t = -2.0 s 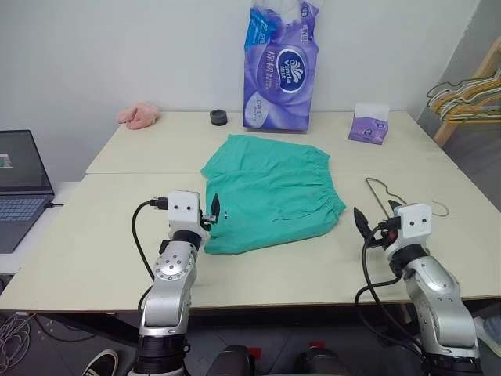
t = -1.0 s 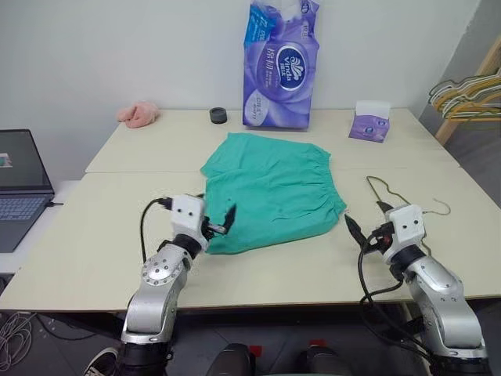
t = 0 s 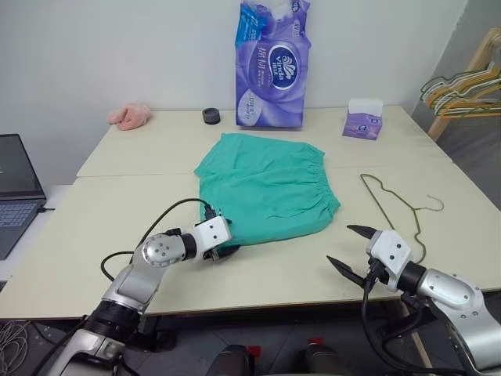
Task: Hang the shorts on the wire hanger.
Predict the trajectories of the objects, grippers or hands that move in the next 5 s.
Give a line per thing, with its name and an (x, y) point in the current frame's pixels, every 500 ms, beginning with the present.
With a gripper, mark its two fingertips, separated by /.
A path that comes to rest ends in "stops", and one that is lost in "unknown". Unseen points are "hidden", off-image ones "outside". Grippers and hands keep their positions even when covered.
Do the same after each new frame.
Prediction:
green shorts: (265, 190) (261, 186) (261, 186) (261, 186) (261, 186) (261, 183) (259, 183) (256, 219) (260, 243) (260, 249) (260, 252)
left gripper: (232, 222)/(241, 245) (229, 233)/(232, 236) (228, 230)/(231, 234) (226, 230)/(229, 233) (225, 230)/(229, 233) (222, 223)/(225, 226) (223, 221)/(226, 224) (222, 286)/(223, 289) (228, 320)/(229, 324) (238, 308)/(239, 342) (268, 222)/(280, 253)
right gripper: (326, 255)/(347, 226) (329, 250)/(349, 219) (333, 241)/(350, 210) (329, 239)/(343, 208) (323, 237)/(330, 205) (318, 222)/(321, 191) (315, 208)/(314, 203) (323, 248)/(323, 245) (337, 274)/(337, 271) (350, 295)/(345, 266) (387, 222)/(415, 203)

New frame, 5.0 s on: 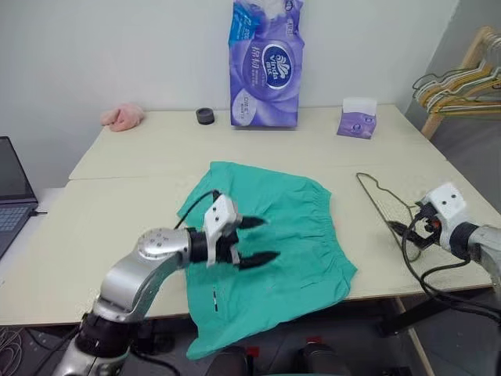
green shorts: (260, 252) (257, 257) (257, 257) (257, 257) (256, 260) stops
olive green wire hanger: (397, 210) (390, 209) (390, 209) (390, 209) (384, 211) (364, 200) (324, 191) (294, 194) (289, 197) (285, 199) (289, 210)
left gripper: (268, 222)/(280, 253) (269, 220)/(282, 252) (272, 222)/(285, 255) (275, 223)/(287, 256) (274, 222)/(287, 255) (250, 200)/(268, 222) (234, 192)/(251, 205) (246, 214)/(258, 228) (253, 225)/(260, 234) (261, 236)/(262, 239) (256, 239)/(258, 242)
right gripper: (387, 222)/(415, 203) (409, 230)/(431, 212) (404, 229)/(427, 215) (402, 244)/(414, 239) (407, 247)/(409, 244) (398, 226)/(400, 222) (372, 188)/(373, 184) (345, 187)/(345, 182) (338, 194)/(339, 185) (332, 200)/(333, 188) (344, 230)/(355, 193)

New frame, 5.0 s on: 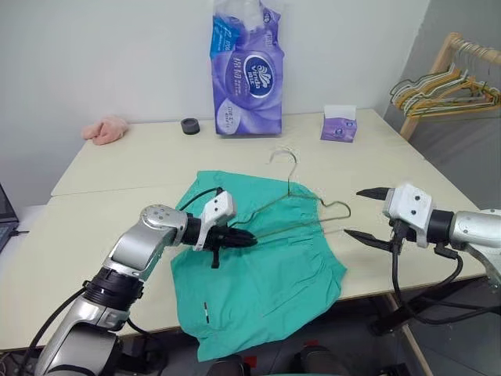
olive green wire hanger: (289, 210) (305, 226) (309, 232) (318, 235) (352, 233) (381, 240) (369, 243) (361, 241) (358, 236) (355, 231) (352, 226)
left gripper: (256, 239)/(258, 242) (263, 246)/(265, 251) (265, 248)/(267, 252) (260, 219)/(266, 234) (229, 198)/(239, 215) (238, 210)/(245, 228) (243, 211)/(251, 230) (244, 207)/(252, 226) (242, 200)/(251, 218) (238, 191)/(249, 208) (235, 182)/(247, 198)
right gripper: (344, 230)/(355, 193) (330, 255)/(338, 220) (332, 248)/(333, 243) (341, 260)/(342, 256) (372, 269)/(373, 266) (399, 284)/(401, 281) (388, 287)/(390, 284) (380, 284)/(381, 281) (374, 277)/(375, 274) (366, 269)/(367, 266) (359, 262)/(359, 259)

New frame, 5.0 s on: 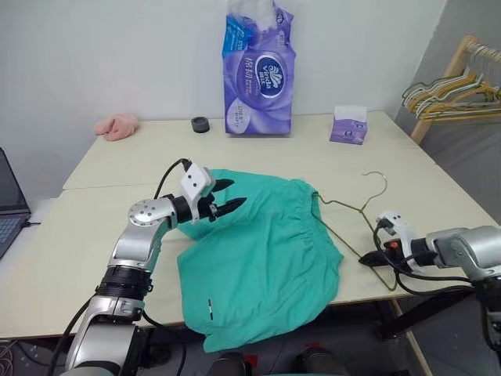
green shorts: (257, 257) (256, 257) (254, 257) (250, 250) (245, 257) (244, 259) (245, 259) (245, 258) (246, 257) (248, 257) (254, 260)
olive green wire hanger: (352, 226) (339, 219) (327, 210) (309, 192) (293, 208) (291, 214) (295, 212) (296, 207) (293, 200) (287, 198) (279, 203)
left gripper: (235, 182)/(247, 198) (236, 179)/(249, 195) (236, 176)/(249, 192) (233, 163)/(248, 189) (242, 170)/(246, 205) (248, 198)/(249, 227) (252, 220)/(254, 228) (254, 223)/(256, 227) (253, 218)/(254, 222) (248, 218)/(250, 221) (240, 223)/(241, 227)
right gripper: (359, 262)/(359, 259) (344, 252)/(346, 250) (332, 243)/(333, 240) (317, 223)/(318, 220) (311, 234)/(312, 231) (311, 236)/(312, 231) (315, 237)/(316, 226) (362, 241)/(373, 214) (325, 256)/(344, 234) (317, 260)/(333, 249) (333, 248)/(337, 244)

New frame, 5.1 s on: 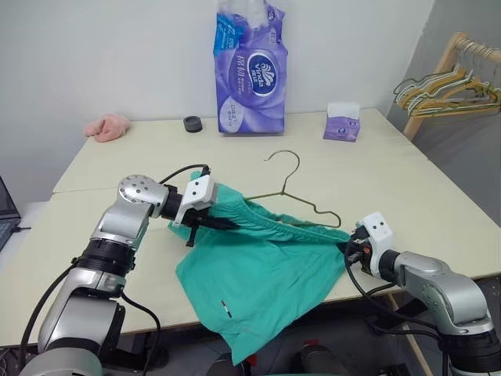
green shorts: (255, 260) (256, 261) (258, 260) (259, 260) (263, 258) (270, 256) (274, 258) (275, 257) (277, 258) (279, 257) (281, 257)
olive green wire hanger: (278, 204) (278, 210) (286, 199) (283, 209) (282, 217) (283, 222) (288, 223) (292, 223) (294, 224) (298, 224) (303, 221)
left gripper: (238, 224)/(240, 228) (237, 231)/(238, 235) (243, 224)/(245, 228) (241, 230)/(242, 233) (241, 233)/(243, 237) (242, 235)/(244, 239) (248, 236)/(250, 239) (253, 237)/(255, 240) (254, 236)/(256, 240) (256, 228)/(258, 237) (254, 200)/(260, 227)
right gripper: (336, 246)/(338, 243) (337, 248)/(340, 245) (340, 247)/(342, 244) (339, 248)/(342, 244) (339, 242)/(342, 239) (337, 235)/(340, 228) (333, 252)/(343, 227) (338, 253)/(352, 226) (322, 254)/(331, 231) (328, 250)/(331, 244) (333, 250)/(336, 246)

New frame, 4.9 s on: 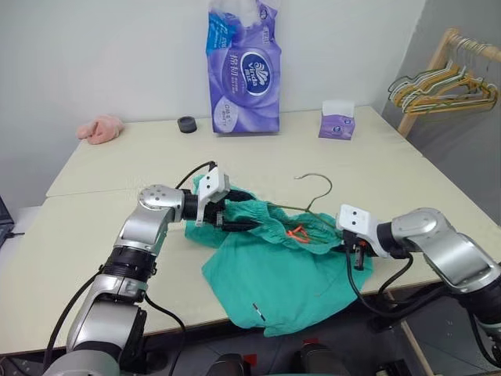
green shorts: (279, 256) (287, 260) (288, 262) (298, 267) (298, 266) (298, 266) (322, 255) (411, 221) (464, 217) (483, 214) (481, 223)
olive green wire hanger: (301, 220) (310, 223) (312, 227) (324, 233) (321, 230) (321, 230) (373, 208) (477, 174) hidden hidden hidden
left gripper: (256, 198)/(261, 224) (247, 205)/(253, 237) (248, 208)/(245, 215) (240, 208)/(240, 217) (241, 210)/(240, 219) (250, 203)/(247, 227) (271, 181)/(279, 204) (352, 186)/(357, 218) (405, 160)/(414, 199) (436, 140)/(450, 182) (448, 142)/(459, 187)
right gripper: (331, 249)/(333, 244) (342, 255)/(344, 251) (343, 261)/(345, 256) (356, 270)/(359, 266) (354, 268)/(356, 265) (352, 269)/(354, 266) (383, 259)/(385, 257) (475, 231)/(477, 228) outside outside outside

